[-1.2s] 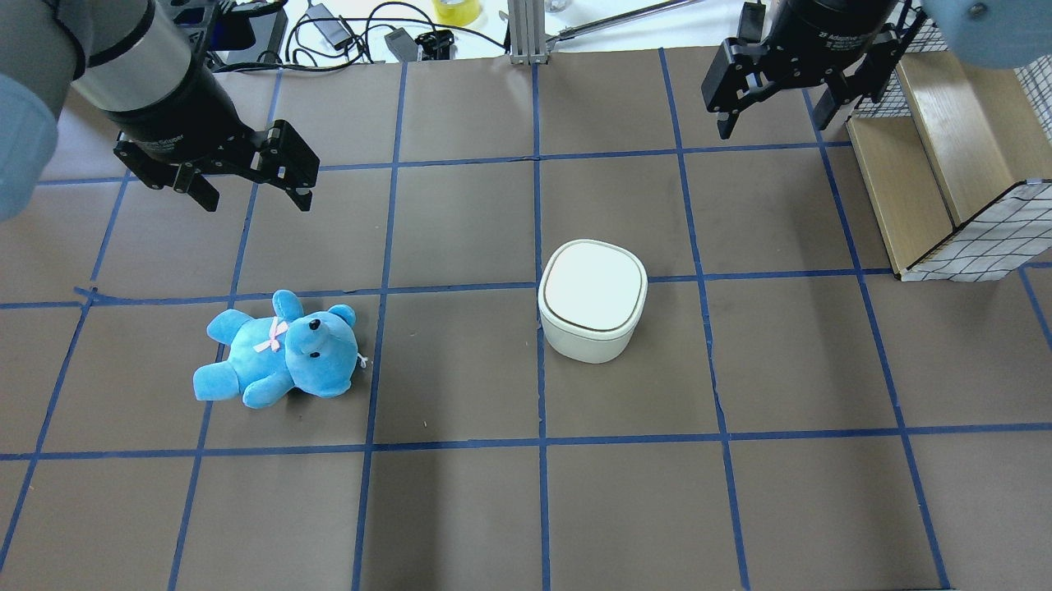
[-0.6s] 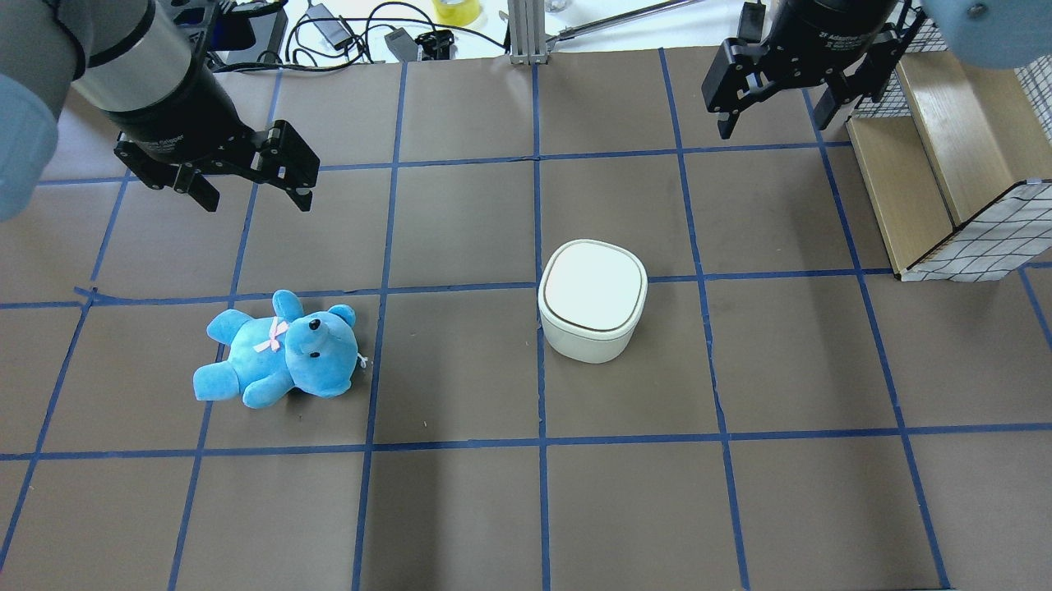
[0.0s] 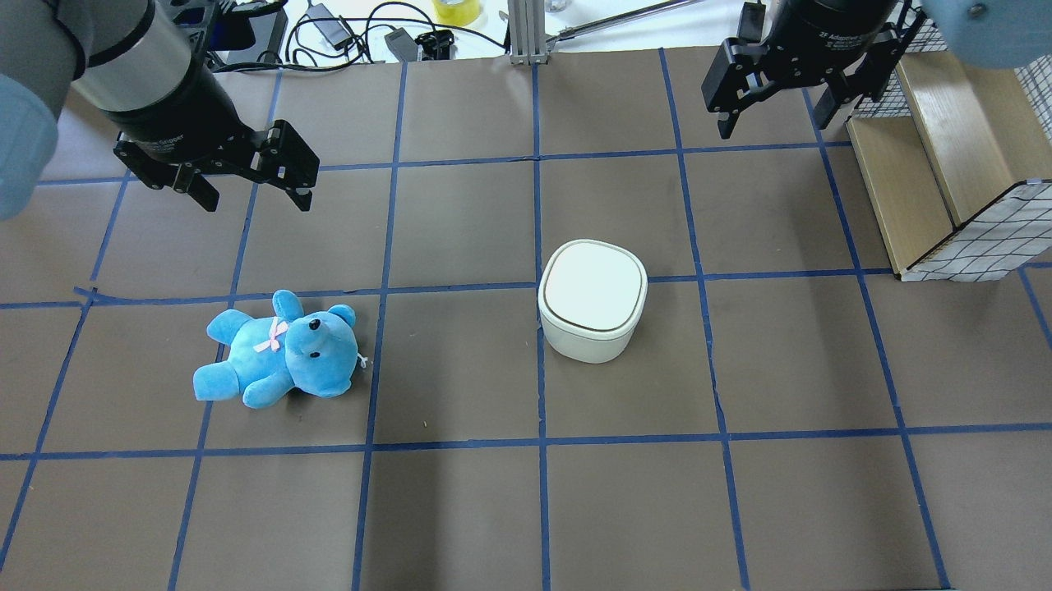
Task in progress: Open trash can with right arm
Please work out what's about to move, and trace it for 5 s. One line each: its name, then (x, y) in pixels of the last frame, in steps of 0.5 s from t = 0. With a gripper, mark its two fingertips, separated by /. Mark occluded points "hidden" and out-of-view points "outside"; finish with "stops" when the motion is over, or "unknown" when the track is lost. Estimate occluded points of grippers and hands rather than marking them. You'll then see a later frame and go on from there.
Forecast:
white trash can lid: (593, 286) (593, 286) (593, 286) (593, 286) (593, 286) (593, 286) (593, 286) (593, 286) (593, 284) (583, 272) (574, 261)
right gripper: (725, 135)/(819, 126) (675, 157)/(752, 151) (626, 179)/(685, 175) (611, 205)/(635, 204) (609, 238)/(618, 238) (608, 276)/(616, 276) (610, 291)/(618, 291) (610, 294)/(618, 294) (610, 289)/(618, 289) (617, 250)/(630, 250) (651, 190)/(704, 183)

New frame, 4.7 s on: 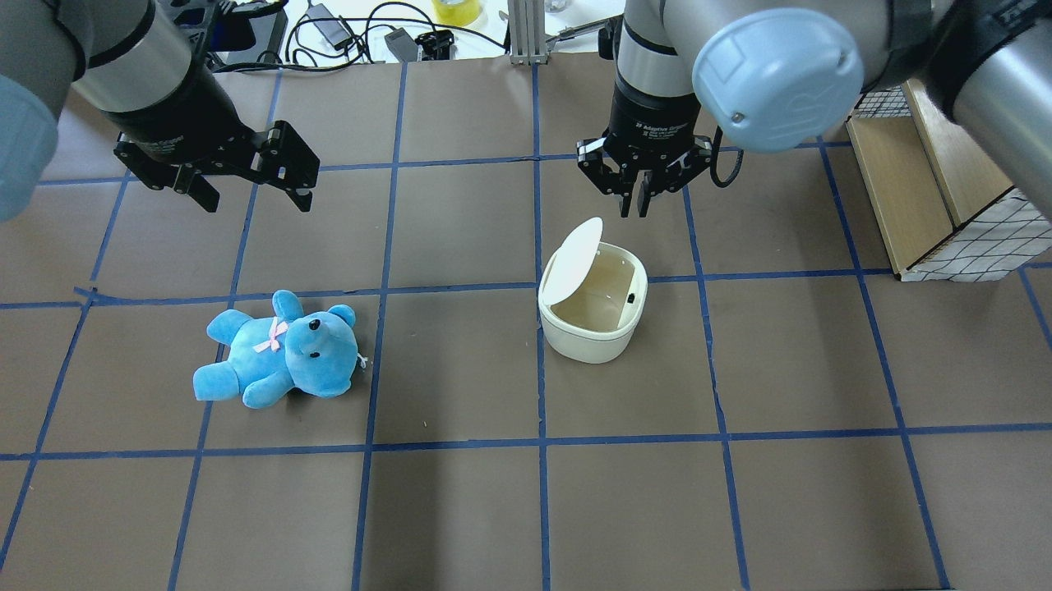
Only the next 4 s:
right gripper: (625, 213)/(643, 213) (672, 172)/(752, 159) (707, 154)/(793, 138) (739, 171)/(831, 157) (738, 168)/(832, 156) (733, 160)/(824, 147) stops

